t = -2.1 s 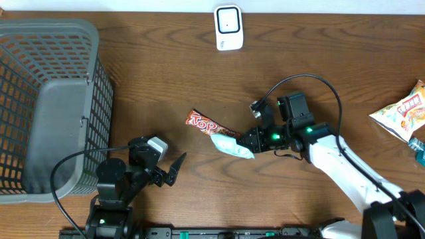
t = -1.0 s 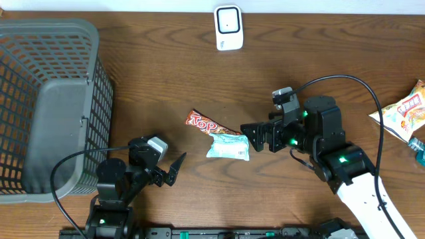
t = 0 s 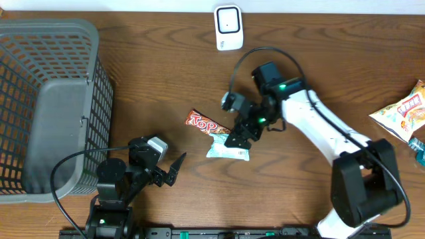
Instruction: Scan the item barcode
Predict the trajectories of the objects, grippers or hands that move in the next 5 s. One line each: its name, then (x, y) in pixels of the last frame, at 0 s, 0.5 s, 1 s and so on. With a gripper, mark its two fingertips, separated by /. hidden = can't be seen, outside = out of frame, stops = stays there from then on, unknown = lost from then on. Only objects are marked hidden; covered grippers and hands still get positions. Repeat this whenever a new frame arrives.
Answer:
light blue packet: (228, 147) (228, 147) (228, 149) (227, 153) (226, 143) (226, 139) (226, 139) (226, 141) (226, 149) (231, 138) (239, 117)
red TOP candy bar: (212, 127) (212, 127) (212, 125) (214, 126) (213, 120) (213, 118) (213, 118) (213, 118) (211, 119) (212, 114) (214, 107)
robot's right gripper: (225, 145)/(234, 125) (222, 152)/(229, 132) (225, 153)/(230, 139) (229, 150)/(229, 150) (231, 110)/(231, 110) (222, 132)/(232, 121) (222, 137)/(229, 126) (221, 141)/(226, 131) (225, 150)/(228, 145) (231, 138)/(231, 138) (248, 104)/(248, 104)

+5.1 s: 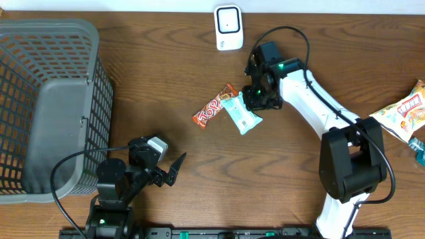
light blue packet: (241, 113) (241, 113) (240, 112) (256, 105) (278, 101) (270, 108) (242, 122) (223, 137) (222, 150) (226, 154) (226, 154)
robot's right gripper: (248, 106)/(252, 105) (237, 107)/(256, 101) (238, 111)/(238, 111) (253, 101)/(253, 101) (281, 88)/(281, 88) (259, 112)/(260, 112) (226, 123)/(227, 123) (218, 128)/(219, 128) (217, 150)/(218, 150) (223, 150)/(224, 149) (223, 149)/(224, 149)

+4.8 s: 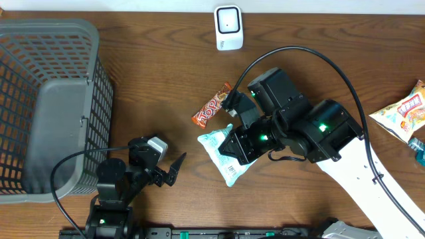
light blue packet: (226, 154) (224, 153) (225, 145) (258, 116) (249, 65) (241, 22) (230, 11) (220, 9) (217, 13) hidden hidden
robot's right gripper: (223, 149)/(224, 149) (224, 148)/(224, 148) (226, 141)/(226, 141) (259, 110)/(259, 109) (250, 79)/(250, 79) (247, 21)/(247, 21) (230, 4)/(230, 4) (220, 1)/(220, 1) (220, 11)/(220, 11) outside (383, 59)/(384, 59)

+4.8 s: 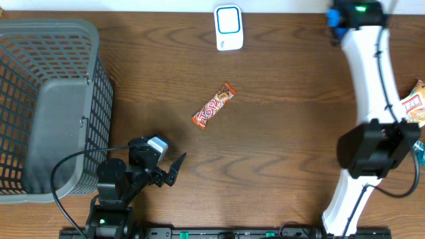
red TOP candy bar: (214, 105) (214, 105) (214, 105) (214, 105) (214, 105) (214, 105) (223, 108) (239, 109) (243, 105) stops
robot's right gripper: (365, 19)/(366, 19) (398, 85)/(402, 86) (385, 30)/(418, 50) (242, 60)/(267, 66) (185, 78)/(211, 84) (181, 83)/(181, 83) (200, 103)/(200, 103) (242, 117)/(242, 117) (239, 106)/(241, 106) (226, 99)/(250, 99) (231, 96)/(250, 87)

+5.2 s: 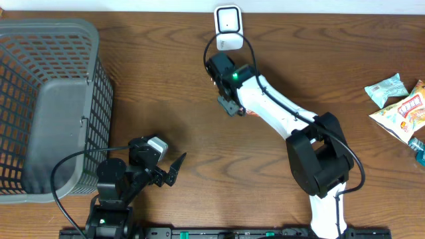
red TOP candy bar: (240, 104) (244, 105) (246, 108) (238, 121) (224, 121) (215, 113) (215, 112) (220, 110) (242, 109) (262, 110) (273, 111)
robot's right gripper: (233, 105)/(249, 92) (238, 110)/(248, 99) (250, 110)/(250, 109) (238, 130)/(238, 130) (220, 126)/(220, 126) (216, 117)/(216, 117) (216, 117)/(216, 117) (220, 114)/(220, 114) (240, 113)/(240, 113) (261, 112)/(261, 112) (274, 111)/(274, 111)

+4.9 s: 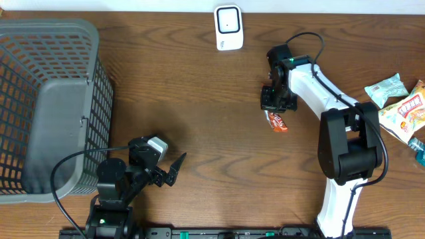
red TOP candy bar: (272, 111) (276, 111) (275, 111) (275, 111) (274, 111) (275, 107) (257, 117) (226, 131) (223, 125) (223, 128) (228, 130)
robot's right gripper: (272, 110)/(272, 110) (273, 109)/(280, 110) (266, 97)/(298, 101) (267, 96)/(289, 96) (259, 109)/(278, 105) (278, 111)/(279, 111) (251, 136)/(251, 136) (223, 128)/(223, 128) (222, 123)/(222, 123) (222, 122)/(222, 122) (228, 124)/(228, 124)

